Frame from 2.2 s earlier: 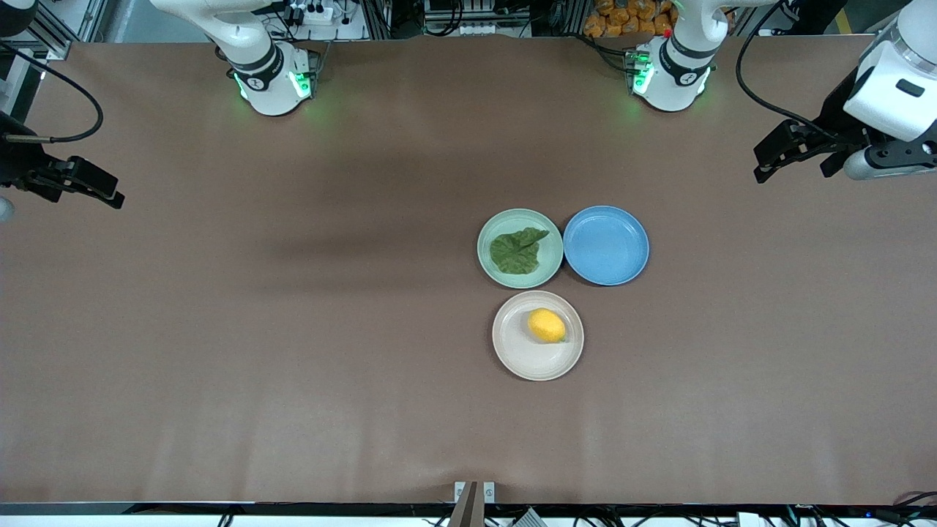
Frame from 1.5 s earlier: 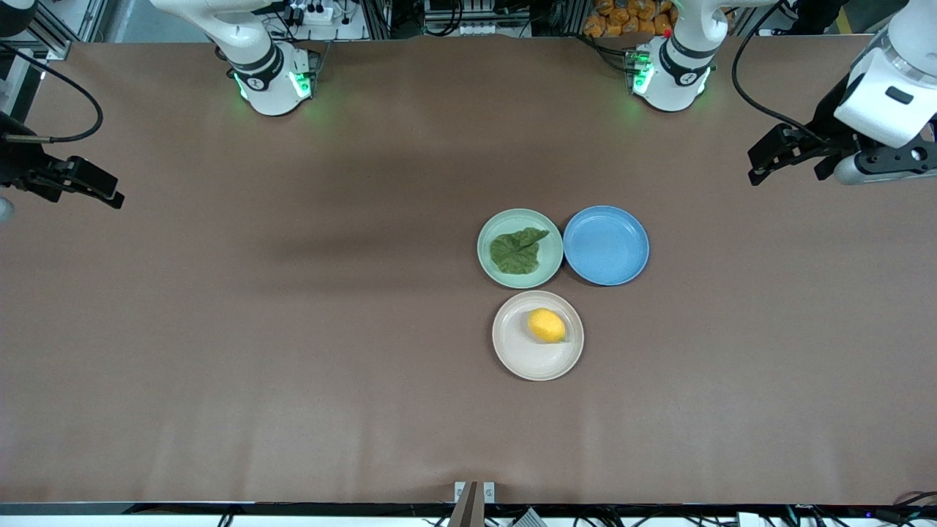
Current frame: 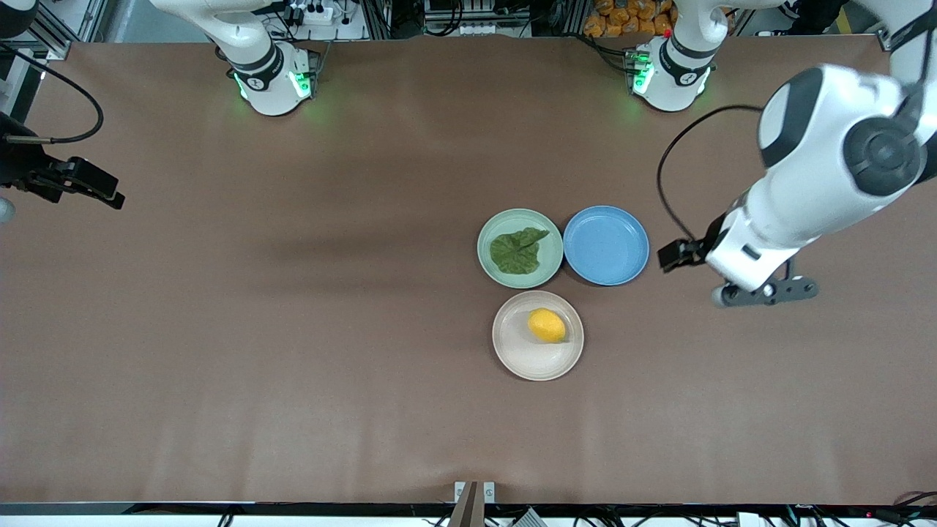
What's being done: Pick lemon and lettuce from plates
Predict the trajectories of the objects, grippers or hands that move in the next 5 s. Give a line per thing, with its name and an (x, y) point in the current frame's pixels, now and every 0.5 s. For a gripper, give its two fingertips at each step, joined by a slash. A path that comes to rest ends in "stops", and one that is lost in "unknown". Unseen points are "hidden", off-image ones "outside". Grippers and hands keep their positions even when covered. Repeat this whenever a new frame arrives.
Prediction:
yellow lemon: (546, 326) (546, 326) (546, 326) (546, 326) (546, 326) (546, 326) (564, 330) (587, 335) (610, 339) (679, 336) (707, 329)
robot's left gripper: (666, 268)/(717, 263) (611, 309)/(655, 297) (576, 331)/(611, 310) (555, 338)/(583, 311) (540, 340)/(563, 310) (534, 343)/(555, 313) (537, 342)/(552, 323) (552, 355)/(569, 335) (603, 357)/(625, 339) (674, 351)/(699, 335) (700, 340)/(725, 327)
robot's right gripper: (62, 197)/(119, 203) (62, 197)/(120, 203) (63, 197)/(120, 203) (63, 197)/(120, 203) (67, 199)/(125, 204) (133, 210)/(190, 208) (229, 197)/(285, 193) (340, 199)/(390, 199) (420, 197)/(466, 204) (483, 210)/(524, 213) (509, 218)/(547, 221)

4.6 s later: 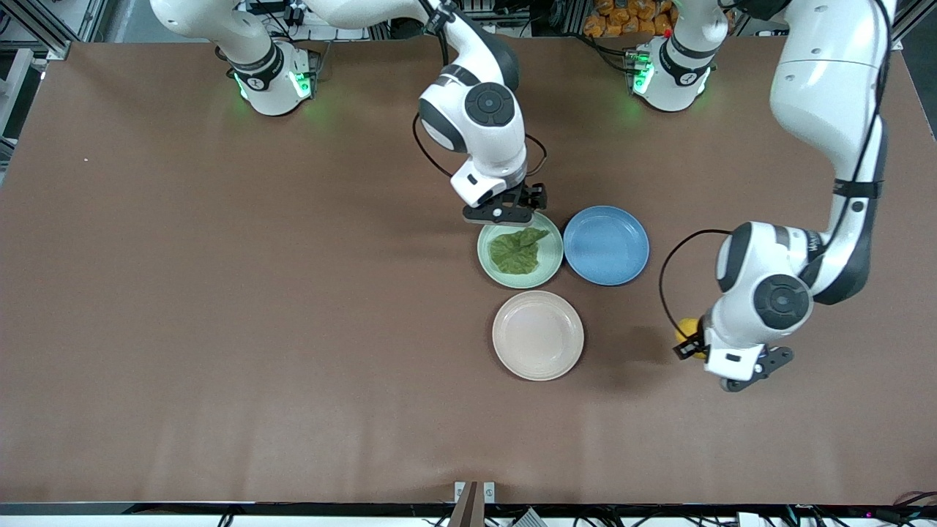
yellow lemon: (693, 335) (711, 327) stops
green lettuce leaf: (517, 250) (517, 250) (517, 250) (517, 252) (516, 254) (511, 257) (460, 262) (303, 268) (187, 282) (170, 305) (194, 316)
robot's left gripper: (685, 349)/(710, 335) (702, 339)/(727, 327) (708, 337)/(740, 323) (704, 340)/(742, 325) (698, 333)/(736, 316) (705, 299)/(742, 281) (706, 270)/(746, 253) (724, 252)/(773, 242) (748, 221)/(806, 217) (766, 193)/(828, 194) (780, 177)/(843, 181)
robot's right gripper: (491, 211)/(531, 214) (511, 221)/(548, 224) (510, 231)/(544, 233) (513, 237)/(539, 238) (526, 239)/(527, 239) (519, 241)/(520, 241) (476, 237)/(477, 237) (300, 235)/(301, 235) (155, 253)/(157, 253) (167, 288)/(168, 288) (198, 301)/(199, 301)

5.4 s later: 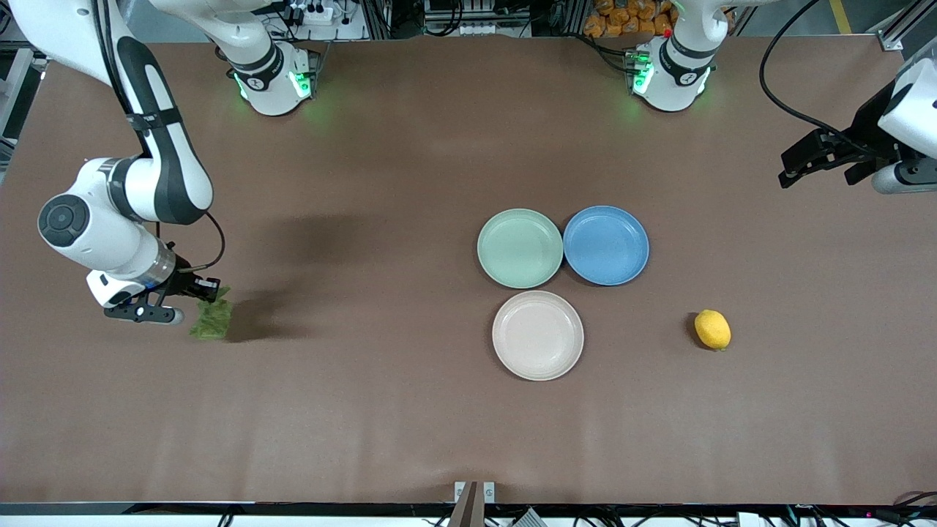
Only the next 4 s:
green lettuce leaf: (212, 318) (230, 324) stops
robot's right gripper: (206, 297)/(211, 297) (177, 301)/(211, 304) (114, 303)/(162, 308) (68, 268)/(123, 272) (46, 258)/(106, 261) (22, 238)/(84, 241) (25, 225)/(86, 228) (57, 208)/(114, 210) (69, 208)/(128, 210)

